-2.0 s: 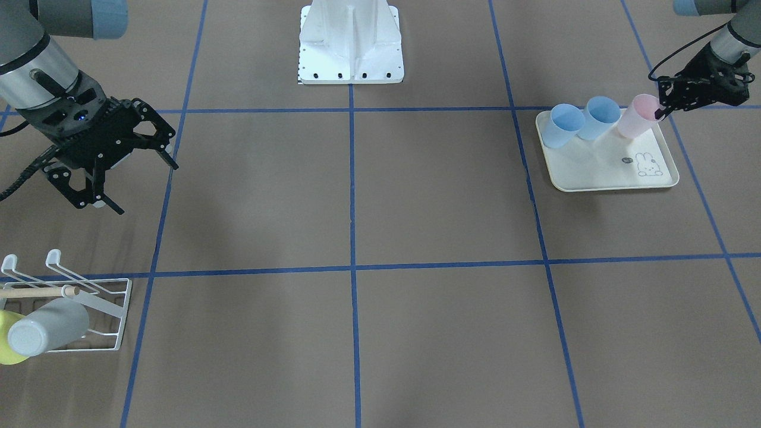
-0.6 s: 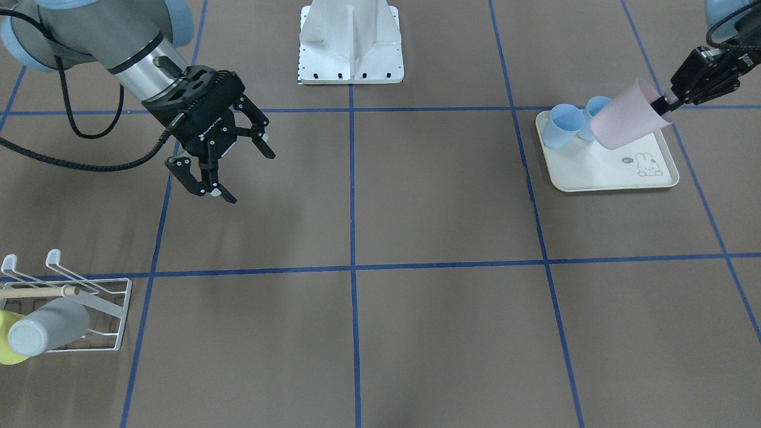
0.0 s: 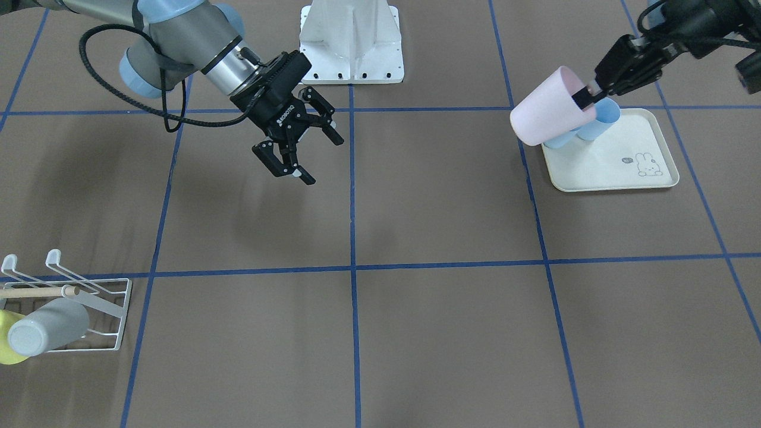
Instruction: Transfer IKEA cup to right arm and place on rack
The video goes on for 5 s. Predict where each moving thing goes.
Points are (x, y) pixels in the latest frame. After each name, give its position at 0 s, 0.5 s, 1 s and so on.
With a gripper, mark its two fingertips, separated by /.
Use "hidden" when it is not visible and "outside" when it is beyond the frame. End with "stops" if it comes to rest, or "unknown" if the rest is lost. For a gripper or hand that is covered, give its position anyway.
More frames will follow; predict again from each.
pink cup: (551, 107) (462, 102) (435, 100) (407, 98) (401, 97) (398, 97) (395, 97) (393, 97) (391, 97) (352, 110) (308, 126)
robot's left gripper: (572, 106)/(571, 106) (481, 101)/(481, 101) (442, 99)/(441, 98) (429, 100)/(428, 100) (424, 100)/(423, 99) (421, 101)/(420, 101) (417, 100)/(417, 100) (417, 99)/(416, 99) (439, 103)/(419, 93) (527, 131)/(495, 114) (640, 166)/(603, 152)
robot's right gripper: (340, 145)/(314, 181) (378, 123)/(353, 157) (383, 119)/(358, 153) (393, 112)/(368, 146) (398, 107)/(374, 140) (400, 105)/(375, 138) (404, 103)/(377, 135) (405, 106)/(384, 131) (402, 105)/(382, 129) (375, 120)/(348, 142) (263, 146)/(225, 167)

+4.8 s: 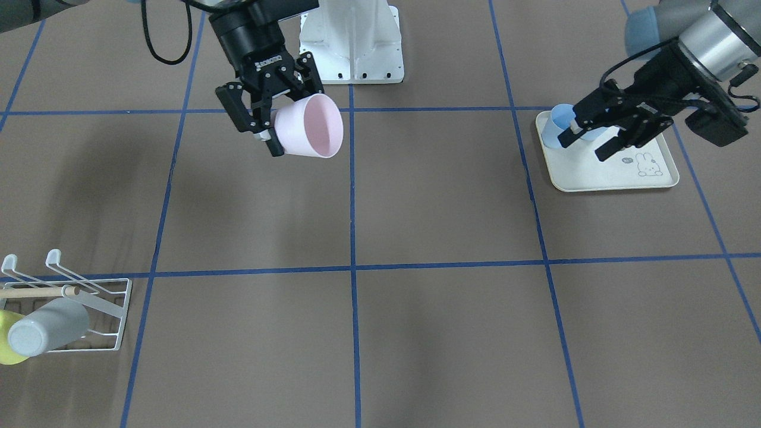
pink cup: (308, 126) hidden hidden hidden hidden hidden (1, 248) (2, 251) (4, 254) (12, 258) (25, 264)
robot's left gripper: (594, 156)/(560, 142) (696, 172)/(655, 158) (734, 173)/(690, 157) stops
robot's right gripper: (316, 136)/(282, 155) (172, 164)/(128, 187) (18, 184)/outside outside outside outside outside outside outside outside outside

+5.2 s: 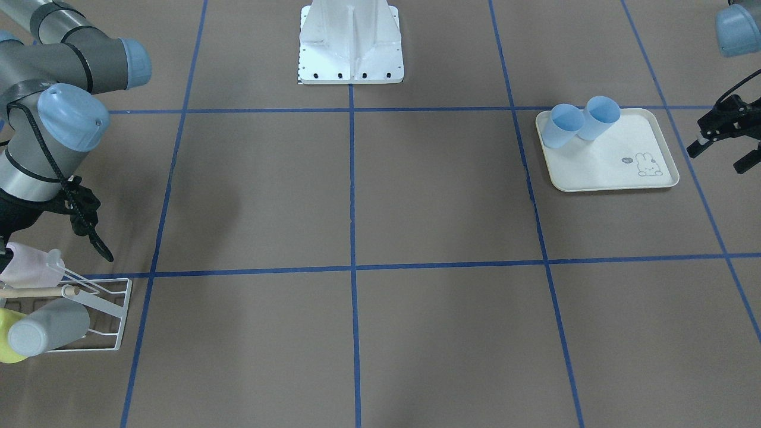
light blue cup: (562, 126) (562, 126) (562, 126) (562, 126) (562, 126) (562, 126) (564, 125) (569, 122) (574, 119) (549, 107) (496, 87)
robot's left gripper: (734, 170)/(691, 155) (739, 167)/(695, 154) (701, 166)/(658, 157) (627, 148)/(589, 137) (598, 134)/(562, 121) (596, 133)/(564, 122) (595, 130)/(571, 121) (581, 127)/(580, 127) (589, 120)/(588, 119) (595, 116)/(594, 116) (543, 102)/(542, 102)
robot's right gripper: outside outside (64, 193)/(34, 231) (142, 148)/(93, 185) (161, 142)/(111, 178) (162, 142)/(111, 179) (161, 143)/(111, 180) (161, 143)/(111, 180) (164, 143)/(114, 179) (191, 156)/(147, 194) (238, 170)/(202, 210)

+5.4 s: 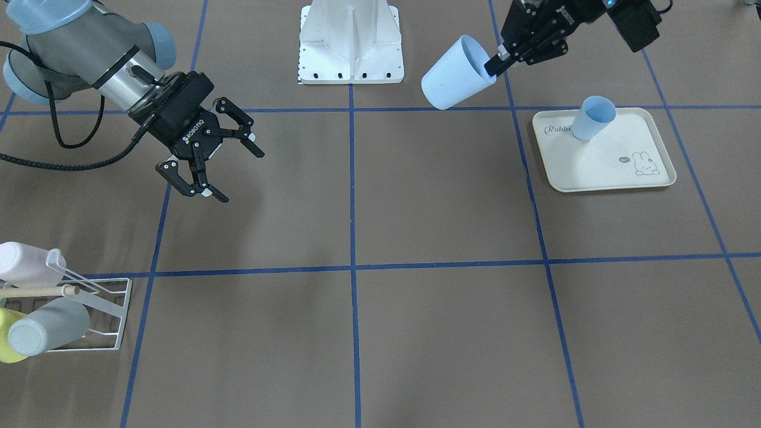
light blue cup: (458, 73) (410, 46) (390, 52) (374, 63) (362, 72) (361, 77) (358, 79) (356, 79) (339, 89) (296, 118) (252, 147)
robot's left gripper: (489, 73)/(488, 73) (442, 45)/(441, 44) (413, 60)/(412, 60) (398, 66)/(397, 66) (394, 74)/(393, 74) (392, 78)/(392, 78) (387, 80)/(386, 80) (386, 83)/(385, 82) (386, 82)/(380, 79) (413, 89)/(380, 67) (480, 128)/(445, 111)
robot's right gripper: (261, 158)/(229, 199) (302, 128)/(275, 168) (332, 98)/(310, 136) (339, 93)/(322, 127) (348, 87)/(332, 120) (349, 84)/(333, 117) (351, 83)/(335, 114) (353, 86)/(340, 113) (351, 92)/(341, 114) (344, 102)/(332, 124) (296, 139)/(278, 161)

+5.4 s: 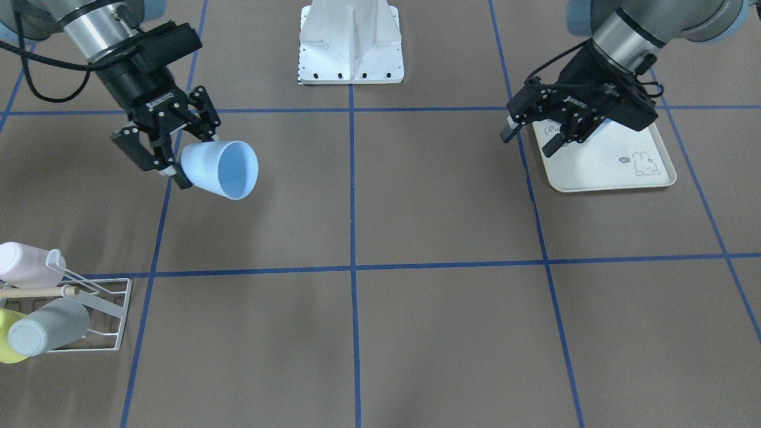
light blue cup: (220, 168) (68, 196) hidden hidden hidden hidden hidden hidden hidden hidden hidden
robot's left gripper: (544, 153)/(505, 139) (638, 154)/(596, 136) (691, 151)/(648, 132) (693, 150)/(650, 131) (689, 147)/(647, 128) stops
robot's right gripper: (217, 165)/(188, 187) (52, 194)/(13, 215) outside outside outside outside outside outside outside outside outside

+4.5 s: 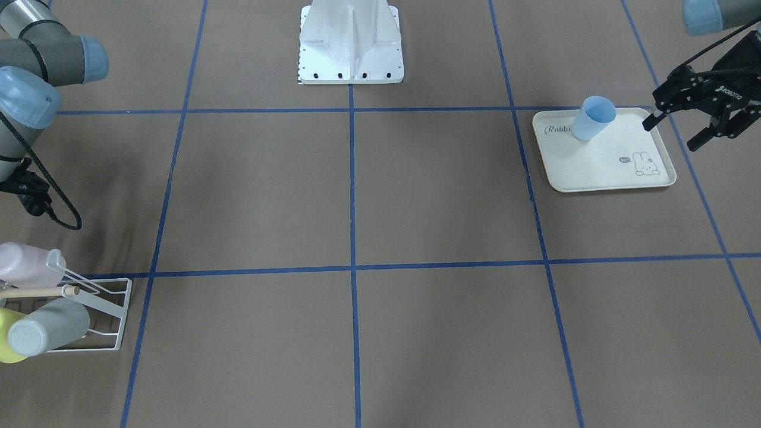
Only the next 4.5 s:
robot's left gripper: (687, 148)/(646, 129) (686, 148)/(645, 129) (686, 149)/(645, 130) (686, 149)/(644, 130) (688, 147)/(647, 130) (682, 144)/(641, 132) (661, 125)/(621, 114) (659, 115)/(620, 106) (643, 117)/(605, 109) (630, 118)/(599, 111)
robot's right gripper: outside outside outside outside outside (28, 214)/(1, 253) (109, 157)/(55, 193) (149, 136)/(100, 172) stops

